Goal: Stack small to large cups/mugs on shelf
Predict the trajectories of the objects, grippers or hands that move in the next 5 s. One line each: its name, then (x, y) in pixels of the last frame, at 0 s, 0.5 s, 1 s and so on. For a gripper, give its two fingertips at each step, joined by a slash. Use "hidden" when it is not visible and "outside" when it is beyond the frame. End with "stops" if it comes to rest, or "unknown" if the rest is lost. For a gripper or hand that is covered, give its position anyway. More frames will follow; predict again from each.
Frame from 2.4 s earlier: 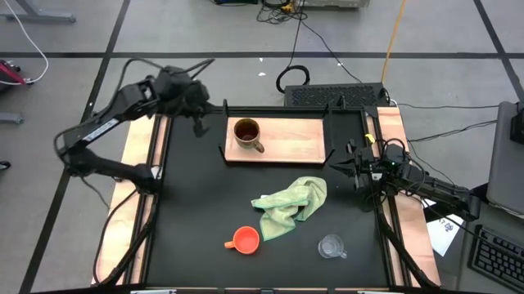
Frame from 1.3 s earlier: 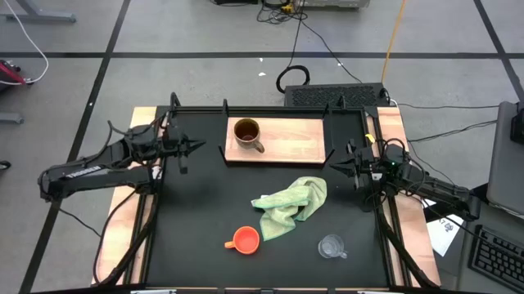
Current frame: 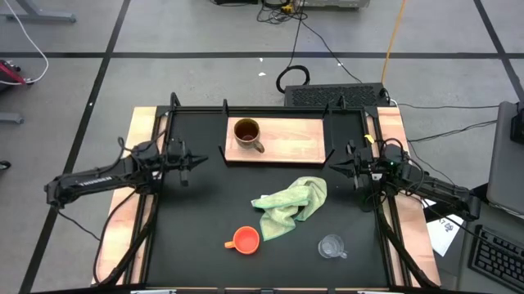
right gripper: (328, 165)/(328, 167) (328, 165)/(328, 167) (328, 165)/(328, 167) (330, 164)/(330, 166) (335, 164)/(335, 165) (326, 168)/(327, 170) (315, 175)/(315, 177) (303, 181)/(304, 183) (284, 195)/(286, 196) (266, 208)/(267, 210) (257, 214)/(260, 218)

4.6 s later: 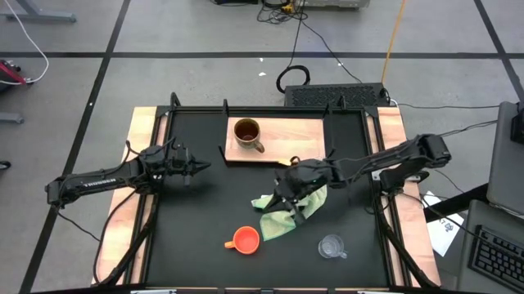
right gripper: (262, 211)/(264, 212) (256, 214)/(259, 219) (251, 218)/(254, 226) (245, 221)/(250, 234) (245, 219)/(249, 232) (246, 220)/(250, 234) stops

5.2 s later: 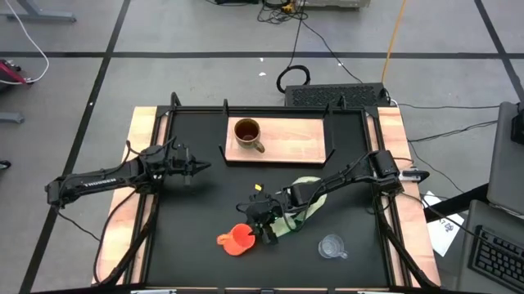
orange cup: (237, 240) (242, 243) (245, 241) (246, 238) (251, 236) (263, 233) (273, 245) (277, 250) stops
right gripper: (246, 225)/(249, 234) (244, 228)/(249, 230) (244, 227)/(252, 228) (244, 224)/(254, 226) (248, 221)/(259, 224) (259, 219)/(270, 223) (269, 229)/(280, 235) (272, 234)/(282, 240) stops

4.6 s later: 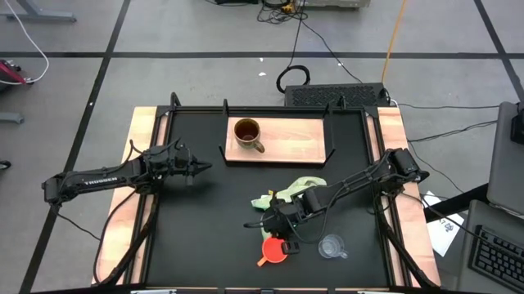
orange cup: (273, 251) (274, 250) (274, 250) (275, 249) (277, 247) (280, 246) (281, 246) (281, 240) (277, 236) (284, 229) (288, 218)
right gripper: (271, 235)/(282, 241) (271, 234)/(281, 241) (271, 233)/(280, 241) (271, 232)/(278, 242) (272, 231)/(279, 240) (274, 231)/(278, 237) (276, 230)/(277, 234) (275, 223)/(277, 227) (272, 219)/(274, 221) (280, 211)/(283, 213) (286, 200)/(290, 203)

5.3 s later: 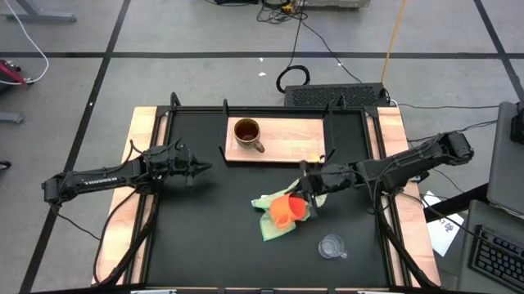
orange cup: (287, 210) (290, 180) (291, 160) (292, 140) (291, 126) (294, 131) (297, 138) (296, 145) (287, 146) stops
right gripper: (285, 193)/(289, 196) (292, 167)/(294, 170) (293, 147)/(294, 150) (294, 127)/(294, 130) (291, 114)/(292, 117) (291, 119)/(292, 122) (293, 125)/(295, 128) (291, 131)/(293, 134) (282, 133)/(286, 136) stops

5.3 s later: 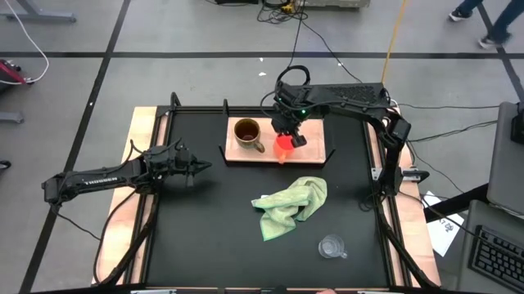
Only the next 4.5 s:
right gripper: (278, 135)/(282, 137) (280, 137)/(283, 139) (279, 137)/(285, 140) (277, 136)/(285, 140) (275, 135)/(283, 141) (273, 135)/(282, 142) (274, 131)/(281, 138) (272, 130)/(277, 136) (259, 138)/(262, 145) (254, 147)/(256, 150)

